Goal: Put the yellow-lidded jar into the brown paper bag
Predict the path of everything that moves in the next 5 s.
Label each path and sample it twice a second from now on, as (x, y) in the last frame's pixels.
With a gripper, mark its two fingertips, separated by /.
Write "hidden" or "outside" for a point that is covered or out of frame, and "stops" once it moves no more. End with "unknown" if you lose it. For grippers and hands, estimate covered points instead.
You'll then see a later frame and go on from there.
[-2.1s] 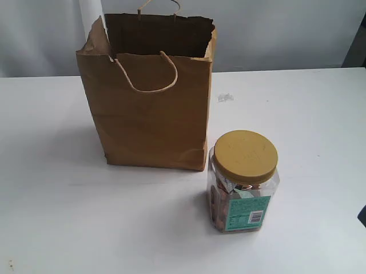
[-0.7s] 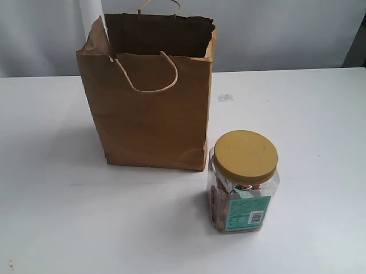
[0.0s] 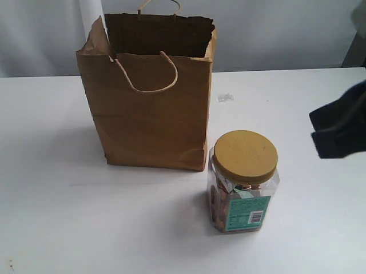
yellow-lidded clear jar: (244, 182) (244, 182) (244, 182) (244, 182) (244, 182) (244, 182) (244, 183) (250, 176) (258, 163) (280, 49) (225, 10)
robot's right gripper: (318, 119)/(318, 119) (262, 129)/(262, 129) (218, 139)/(260, 114) (213, 144)/(268, 115) (212, 154)/(265, 128) (212, 150)/(266, 126) (214, 162)/(267, 138) (219, 164)/(269, 143) (231, 159)/(283, 136) (245, 7)/outside outside

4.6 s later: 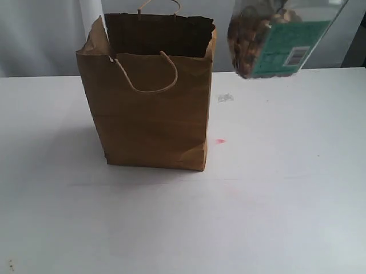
yellow-lidded clear jar: (285, 21) (210, 8) (158, 5) (147, 34) hidden hidden hidden hidden hidden hidden hidden
robot's right gripper: outside outside outside outside (111, 37)/(159, 25) (122, 75)/(166, 61) (126, 93)/(168, 79) (126, 95)/(168, 81) (127, 96)/(168, 82) (126, 101)/(171, 86) (119, 70)/(169, 56)

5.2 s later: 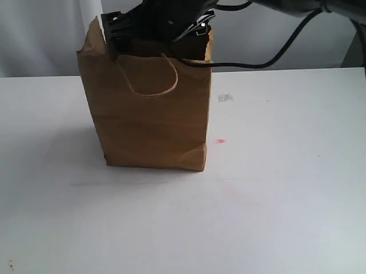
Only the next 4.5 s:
robot's right gripper: (116, 47)/(171, 34) (135, 16)/(169, 12) (193, 29)/(193, 29) (244, 131)/(244, 131) (279, 214)/(279, 214) (300, 158)/(300, 158) outside outside outside outside

